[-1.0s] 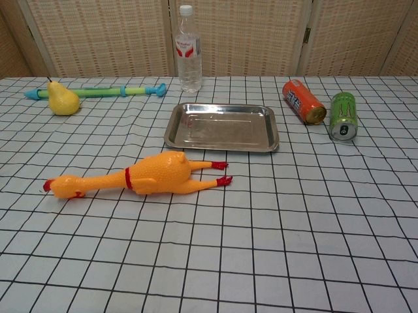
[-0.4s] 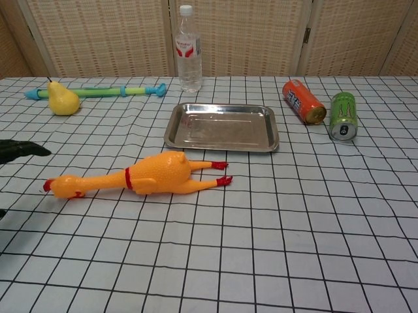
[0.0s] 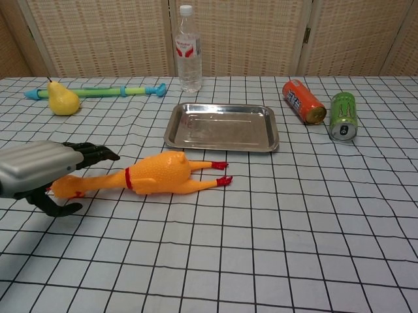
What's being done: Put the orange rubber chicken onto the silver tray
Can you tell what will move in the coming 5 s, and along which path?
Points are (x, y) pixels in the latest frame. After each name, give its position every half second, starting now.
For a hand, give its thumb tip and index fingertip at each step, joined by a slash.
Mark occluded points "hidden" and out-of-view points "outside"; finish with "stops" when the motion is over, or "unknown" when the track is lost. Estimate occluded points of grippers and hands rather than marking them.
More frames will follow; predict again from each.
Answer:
orange rubber chicken: (142, 176) (142, 176) (146, 170) (157, 168) (199, 172) (238, 172) (263, 166) (270, 168) (270, 162) (269, 158) (271, 163)
left robot hand: (82, 205)/(119, 158) (105, 196)/(130, 165) (110, 178)/(121, 160) (117, 174)/(125, 157) (152, 179)/(161, 160) (183, 179)/(194, 158) (207, 175)/(215, 154) (212, 174)/(221, 153) (211, 170)/(219, 149) stops
right robot hand: outside outside outside outside (416, 117)/(373, 49) (383, 161)/(307, 100) (342, 184)/(274, 130) (321, 180)/(265, 138) (317, 175)/(266, 129) (321, 174)/(264, 116) (330, 189)/(262, 124)

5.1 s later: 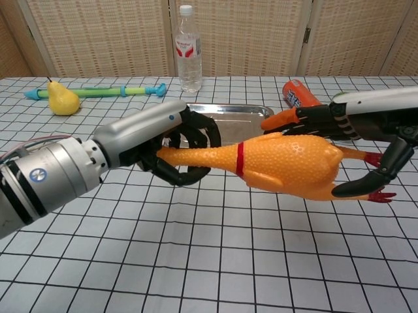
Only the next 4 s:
orange rubber chicken: (272, 164) (272, 151) (271, 154) (257, 156) (228, 134) (203, 111) (204, 110) (210, 116) (209, 121)
left robot hand: (210, 168)/(217, 148) (211, 163)/(217, 142) (205, 161)/(212, 141) (185, 150)/(194, 134) (169, 129)/(176, 114) (157, 110)/(160, 97) (163, 116)/(169, 85) (179, 126)/(186, 90) (194, 127)/(202, 92)
right robot hand: (332, 192)/(261, 126) (313, 166)/(257, 117) (327, 165)/(268, 110) (369, 146)/(307, 67) outside outside outside outside outside

